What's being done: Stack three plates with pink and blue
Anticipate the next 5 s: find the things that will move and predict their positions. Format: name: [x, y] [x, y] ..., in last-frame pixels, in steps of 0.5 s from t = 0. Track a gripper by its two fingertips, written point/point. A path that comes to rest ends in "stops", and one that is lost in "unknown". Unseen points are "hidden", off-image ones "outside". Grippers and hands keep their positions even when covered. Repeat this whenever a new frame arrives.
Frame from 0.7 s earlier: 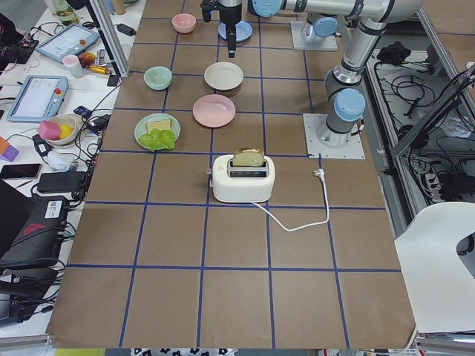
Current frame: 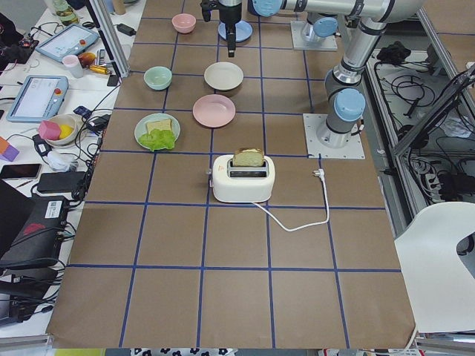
pink plate: [214, 111] [214, 111] [214, 111] [214, 111] [214, 111] [212, 108] [209, 102] [205, 95] [210, 89] [217, 82] [223, 76]
blue plate: [235, 30] [235, 30] [235, 30] [235, 30] [235, 30] [235, 30] [235, 30] [235, 30] [233, 27] [230, 24] [228, 21]
right gripper: [232, 57]/[232, 54] [229, 63]/[229, 60] [226, 70]/[226, 66] [225, 80]/[225, 76] [224, 94]/[225, 90] [223, 101]/[225, 97] [221, 93]/[222, 89] [219, 84]/[219, 82] [222, 76]/[223, 73] [226, 67]/[227, 64] [230, 58]/[231, 55]
left gripper: outside outside outside outside outside [232, 24]/[232, 20] [232, 24]/[232, 21] [232, 24]/[232, 21] [231, 20]/[231, 18] [230, 15]/[230, 13] [229, 11]/[229, 9]

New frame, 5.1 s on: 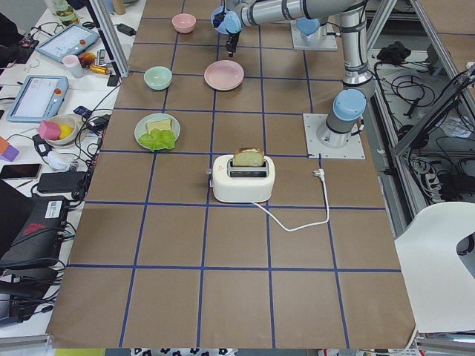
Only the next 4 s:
blue plate: [228, 20] [227, 32] [225, 43] [224, 55] [222, 66] [223, 70] stops
left gripper: [229, 10]/[229, 8] [229, 21]/[229, 19] [229, 31]/[229, 29] [228, 42]/[228, 40] [225, 51]/[225, 48] [218, 44]/[218, 41] [212, 39]/[212, 36] outside outside

